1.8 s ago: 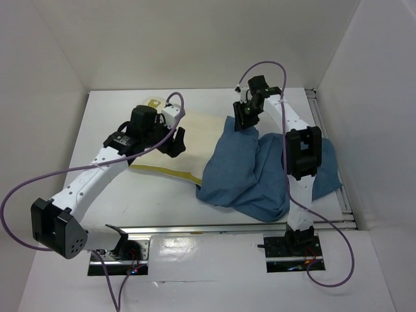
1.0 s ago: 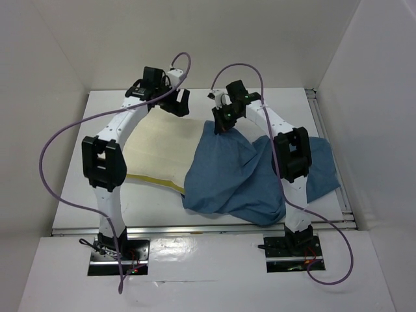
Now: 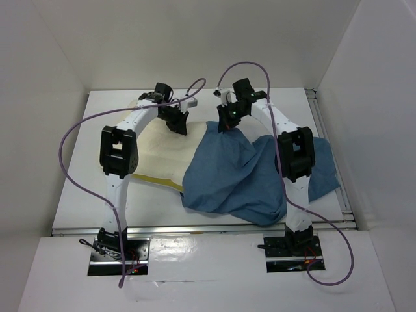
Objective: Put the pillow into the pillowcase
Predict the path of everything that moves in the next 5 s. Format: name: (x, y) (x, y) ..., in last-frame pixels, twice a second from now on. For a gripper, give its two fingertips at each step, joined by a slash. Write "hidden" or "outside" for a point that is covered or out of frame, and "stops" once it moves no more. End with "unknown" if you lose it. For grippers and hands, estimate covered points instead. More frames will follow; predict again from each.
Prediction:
cream pillow with yellow edge: (183, 156) (183, 157) (184, 157) (185, 158) (185, 158) (185, 159) (185, 159) (192, 154) (200, 136) (203, 126) (201, 128)
blue pillowcase: (256, 174) (255, 174) (256, 168) (258, 158) (259, 160) (259, 160) (259, 160) (264, 156) (276, 146) (283, 140) (282, 138)
robot's left gripper: (186, 134)/(186, 134) (191, 136)/(191, 136) (196, 133)/(196, 133) (179, 125)/(193, 131) (160, 111)/(176, 120) (159, 170)/(163, 192) (164, 176)/(165, 198) (176, 180)/(176, 181) (190, 146)/(190, 146) (196, 128)/(196, 128) (195, 133)/(195, 133)
robot's right gripper: (219, 131)/(219, 131) (213, 124)/(213, 124) (202, 119)/(202, 119) (209, 121)/(215, 120) (227, 106)/(233, 101) (228, 139)/(232, 134) (230, 139)/(235, 134) (230, 139)/(236, 135) (235, 136)/(241, 131) (233, 125)/(240, 119) (236, 117)/(236, 117)

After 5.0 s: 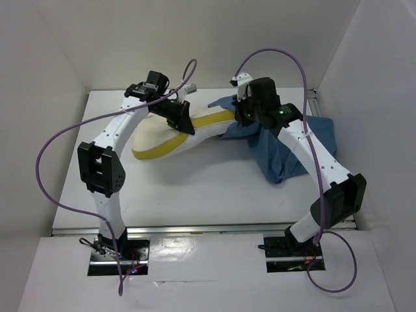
cream pillow with yellow edge: (201, 128) (200, 127) (198, 126) (190, 121) (190, 123) (187, 123) (187, 123) (186, 123) (184, 123) (179, 120) (179, 126)
blue pillowcase: (281, 138) (270, 131) (264, 128) (241, 116) (216, 83) (213, 83) (213, 85) (212, 86) (212, 89) (214, 95) (218, 100)
robot's left gripper: (195, 133)/(195, 133) (197, 128)/(197, 128) (196, 123)/(196, 123) (186, 117)/(186, 117) (188, 101)/(188, 101) (188, 107)/(188, 107) (187, 108)/(187, 108) (187, 109)/(187, 109) (187, 108)/(187, 108) (176, 100)/(176, 100) (182, 108)/(182, 108)
robot's right gripper: (236, 117)/(236, 117) (195, 118)/(195, 118) (185, 128)/(187, 125) (196, 123)/(203, 116) (204, 150)/(211, 143) (211, 120)/(220, 114) (203, 109)/(212, 103) (203, 102)/(203, 102) (197, 90)/(197, 90) (184, 110)/(184, 110) (179, 113)/(179, 113)

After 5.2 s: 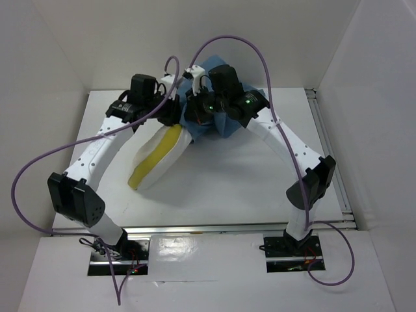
cream pillow with yellow edge: (180, 129) (183, 136) (184, 142) (184, 144) (184, 144) (184, 144) (184, 144) (183, 144) (183, 144) (183, 141) (192, 126)
blue pillowcase: (219, 101) (221, 117) (221, 127) (222, 129) (222, 129) (222, 129) (221, 129) (221, 129) (220, 129) (220, 128) (229, 120)
robot's left gripper: (185, 120)/(185, 120) (191, 141)/(191, 141) (190, 155)/(200, 164) (163, 126)/(182, 137) (136, 117)/(154, 118) (135, 122)/(149, 122) (141, 134)/(151, 134) (138, 133)/(150, 135) (146, 137)/(146, 137) (145, 124)/(145, 124) (156, 97)/(156, 97)
robot's right gripper: (183, 117)/(183, 117) (193, 114)/(195, 112) (211, 102)/(214, 99) (222, 103)/(226, 101) (208, 112)/(210, 111) (205, 118)/(206, 117) (205, 124)/(206, 123) (205, 126)/(207, 125) (205, 126)/(206, 125) (204, 125)/(206, 123) (196, 84)/(208, 79)

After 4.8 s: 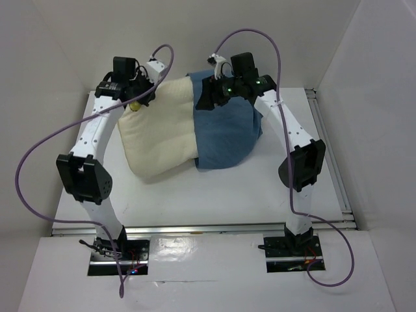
cream pillow with yellow edge: (190, 125) (194, 127) (197, 126) (198, 128) (192, 125) (197, 126) (198, 126) (196, 125) (192, 124) (194, 127) (194, 129)
blue pillowcase: (226, 120) (233, 121) (236, 121) (237, 125) (232, 121) (240, 119) (240, 119) (238, 117) (233, 113) (232, 115) (231, 122)
robot's left gripper: (153, 96)/(153, 96) (161, 104)/(161, 104) (171, 101)/(171, 101) (173, 105)/(173, 105) (170, 103)/(170, 103) (177, 101)/(177, 101) (177, 104)/(177, 104) (177, 105)/(177, 105) (176, 107)/(176, 107) (178, 107)/(178, 107) (179, 105)/(179, 105)
robot's right gripper: (196, 108)/(205, 103) (204, 73)/(217, 69) (206, 78)/(217, 75) (205, 80)/(205, 80) (173, 89)/(173, 89) (186, 92)/(196, 87) (216, 75)/(229, 70) (227, 80)/(227, 80) (190, 79)/(190, 79) (177, 97)/(177, 97) (179, 95)/(185, 91)

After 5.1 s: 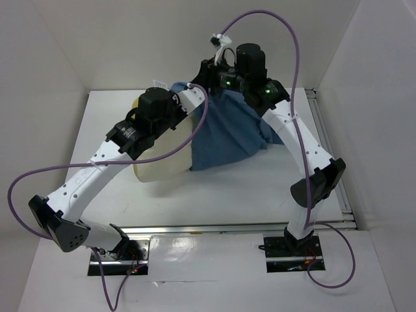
blue pillowcase: (231, 124) (236, 125) (236, 126) (235, 129) (230, 115) (228, 115) (234, 117) (232, 117) (227, 112) (232, 115) (232, 119)
robot's right gripper: (187, 87)/(194, 82) (222, 71)/(234, 68) (228, 79)/(240, 76) (226, 85)/(226, 85) (192, 85)/(192, 85) (185, 89)/(193, 85) (233, 72)/(246, 69) (233, 77)/(233, 77) (185, 93)/(185, 93) (205, 79)/(215, 75) (225, 80)/(225, 80)

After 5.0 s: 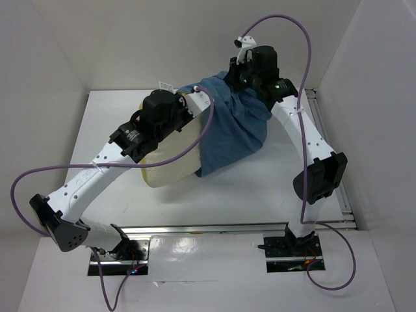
cream pillow with yellow edge: (201, 130) (194, 132) (203, 135) (209, 149) (200, 147) stops
blue pillowcase: (232, 120) (223, 117) (231, 120) (234, 127) (222, 122) stops
robot's left gripper: (188, 106)/(188, 106) (184, 109)/(184, 109) (187, 112)/(187, 112) (173, 128)/(174, 128) (165, 116)/(182, 129) (177, 165)/(185, 186) (198, 167)/(202, 190) (214, 178)/(218, 200) (196, 171)/(202, 192) (183, 184)/(192, 205) (183, 184)/(192, 204)
robot's right gripper: (225, 80)/(225, 80) (186, 97)/(186, 97) (208, 76)/(224, 71) (220, 63)/(239, 56) (230, 77)/(248, 71) (237, 87)/(256, 82) (238, 100)/(256, 96) (241, 103)/(259, 98) (243, 105)/(262, 100) stops

